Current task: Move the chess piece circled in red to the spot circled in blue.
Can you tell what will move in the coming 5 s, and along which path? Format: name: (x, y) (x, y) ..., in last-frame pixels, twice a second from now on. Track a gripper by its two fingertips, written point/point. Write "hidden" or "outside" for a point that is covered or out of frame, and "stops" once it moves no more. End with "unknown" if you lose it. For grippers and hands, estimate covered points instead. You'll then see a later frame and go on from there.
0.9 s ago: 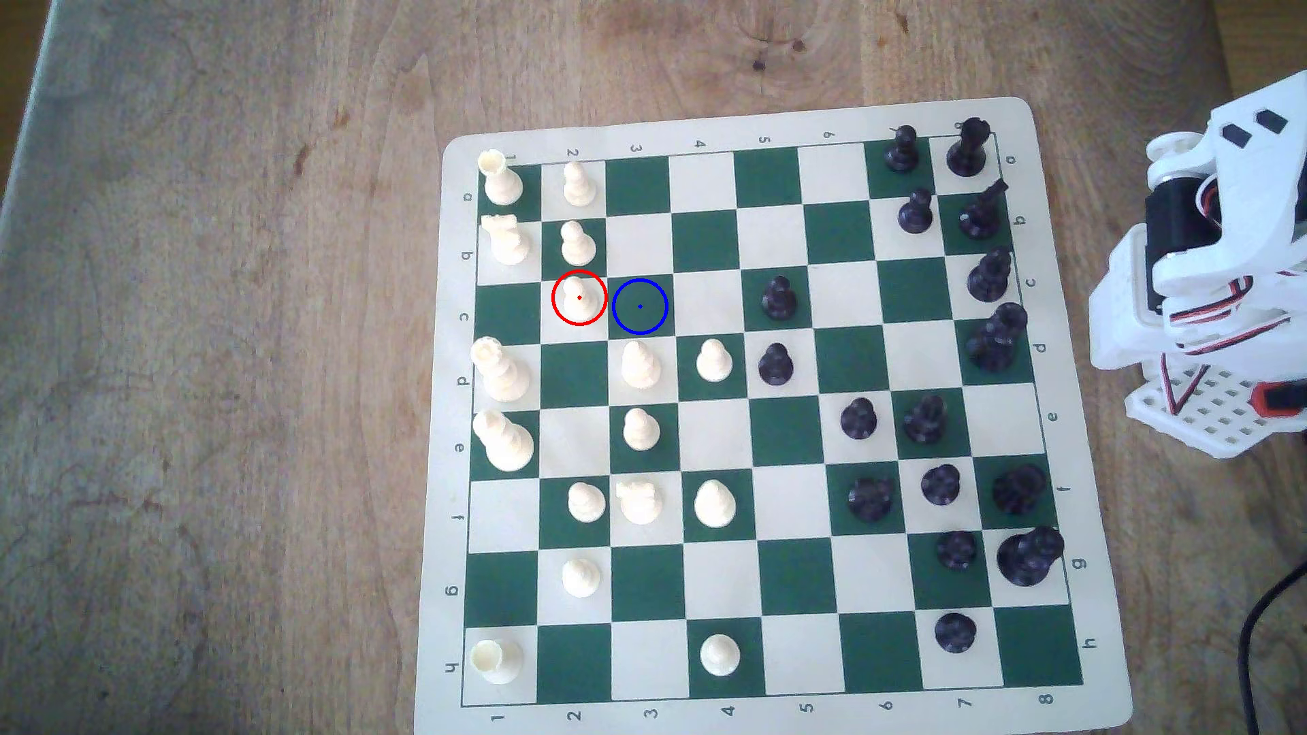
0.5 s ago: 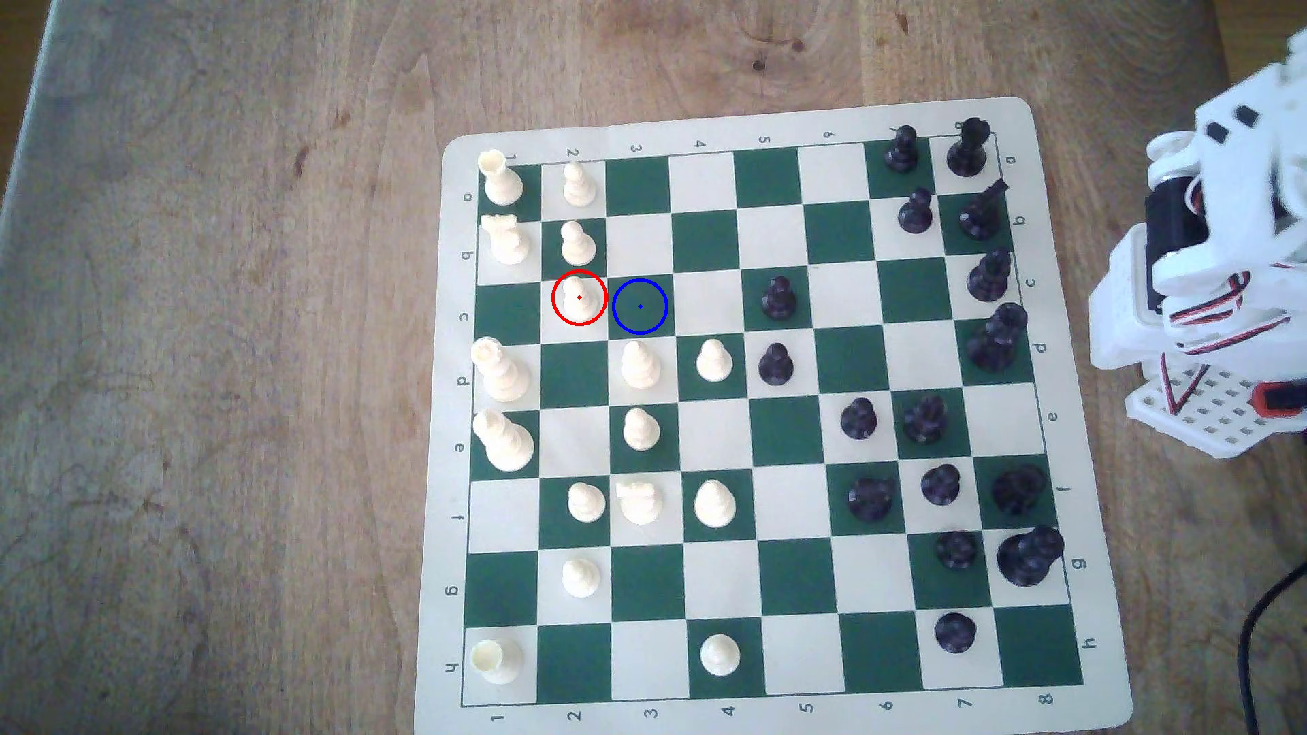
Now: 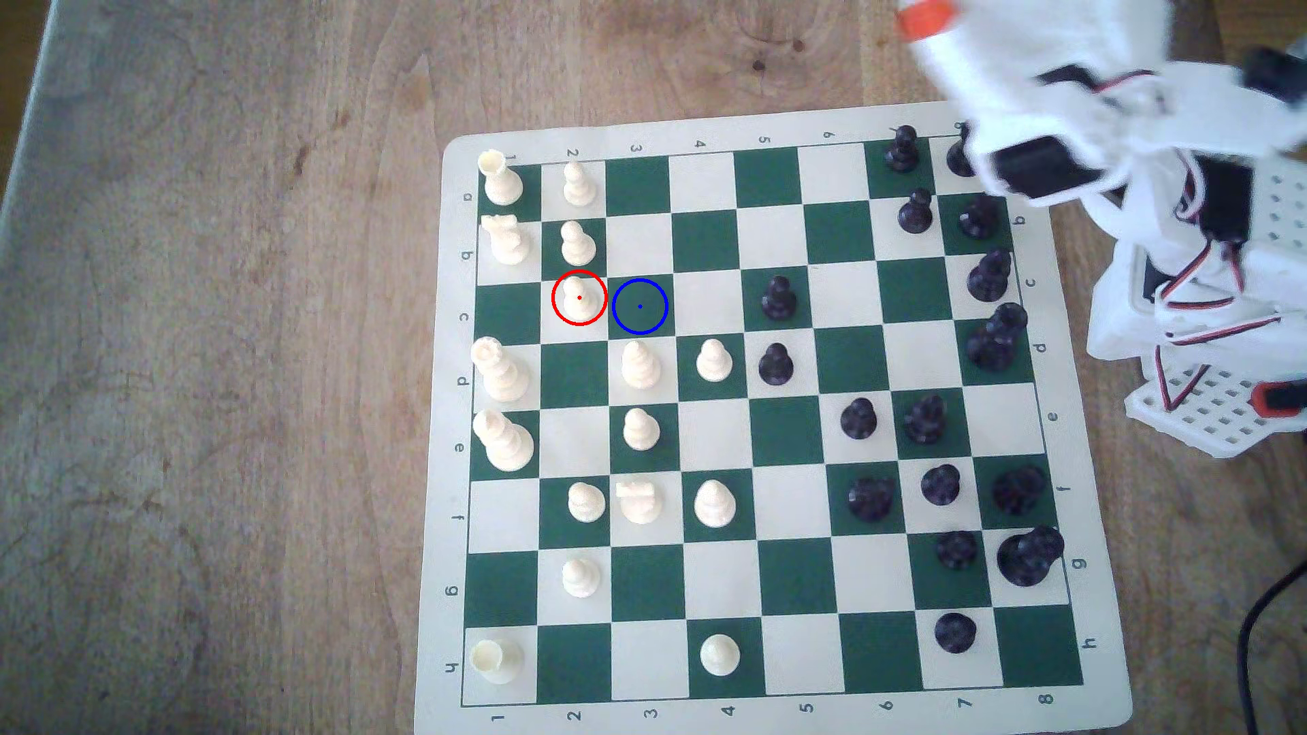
white pawn: (578, 298) (578, 298) (578, 298) (578, 298) (578, 298) (578, 298) (578, 298) (578, 298) (552, 274) (601, 261) (628, 282)
gripper: outside (728, 146)/(728, 146) (606, 226)/(606, 226) (564, 250)/(561, 271) (569, 271)/(564, 305) (571, 273)/(566, 307) (566, 278)/(562, 309) (575, 282)/(573, 295) (544, 268)/(543, 280) (582, 256)/(580, 269) (613, 274)/(612, 286)

